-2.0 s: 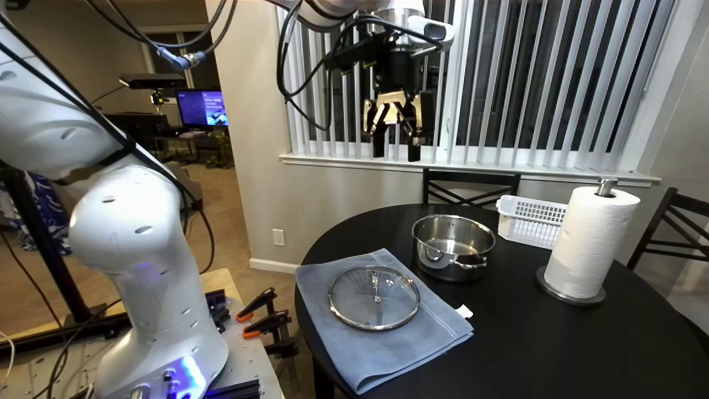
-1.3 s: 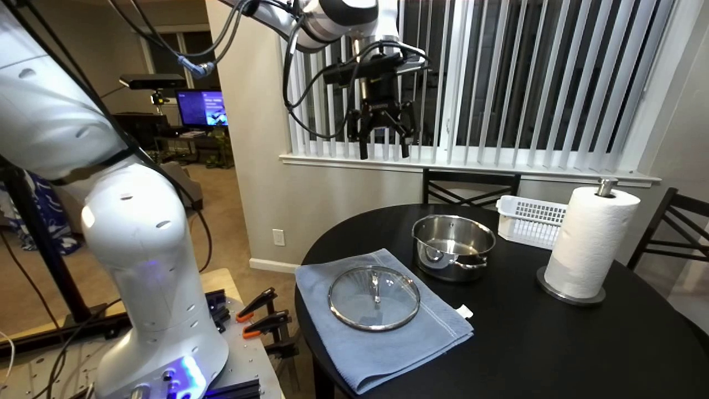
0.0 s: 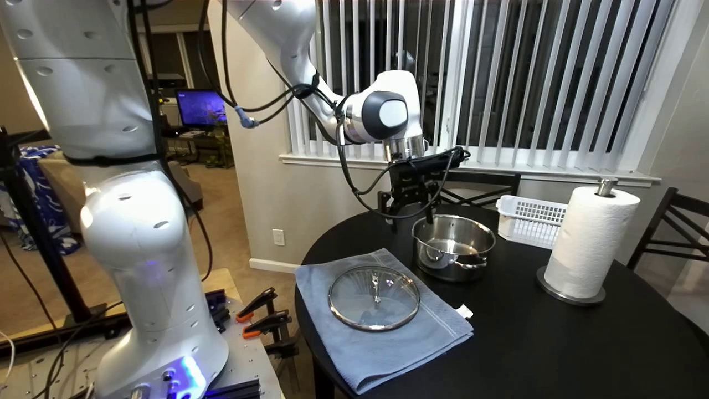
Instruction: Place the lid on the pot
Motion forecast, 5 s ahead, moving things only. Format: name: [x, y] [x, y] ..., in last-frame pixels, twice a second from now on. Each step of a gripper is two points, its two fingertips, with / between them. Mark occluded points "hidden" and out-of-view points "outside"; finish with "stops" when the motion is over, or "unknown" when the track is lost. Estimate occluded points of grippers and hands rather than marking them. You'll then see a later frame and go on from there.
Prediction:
glass lid with metal rim: [374, 297] [374, 297] [374, 297] [374, 297] [374, 297] [374, 297] [373, 298] [372, 296] [373, 284] [378, 265] [394, 236]
gripper: [429, 224]/[397, 233] [410, 235]/[379, 240] [376, 253]/[345, 252] [389, 268]/[358, 270] [383, 276]/[353, 281] [380, 281]/[359, 285] [377, 283]/[369, 285] [376, 282]/[370, 283] [376, 266]/[370, 267] [379, 251]/[374, 253] [395, 221]/[390, 223]

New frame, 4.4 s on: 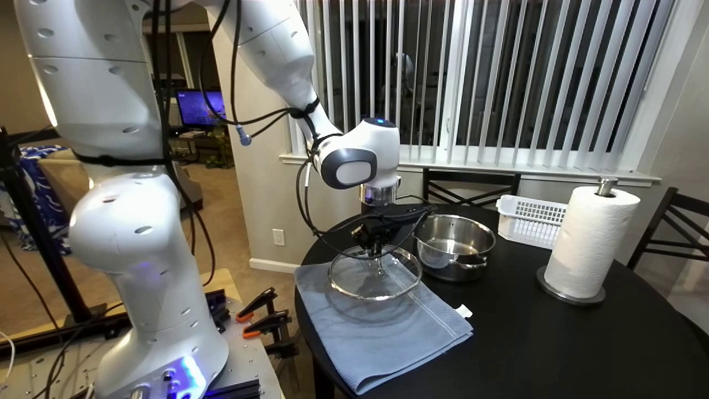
glass lid with metal rim: [376, 272] [389, 240] [413, 219] [435, 214] [446, 219] [453, 228] stops
gripper: [377, 257]/[372, 259] [391, 226]/[385, 227] [415, 205]/[410, 207] [440, 198]/[434, 199] [449, 207]/[444, 207] [457, 216]/[452, 217] [462, 216]/[456, 216] [460, 218]/[455, 218] [458, 220]/[453, 220] [457, 222]/[452, 222] [465, 216]/[450, 215]

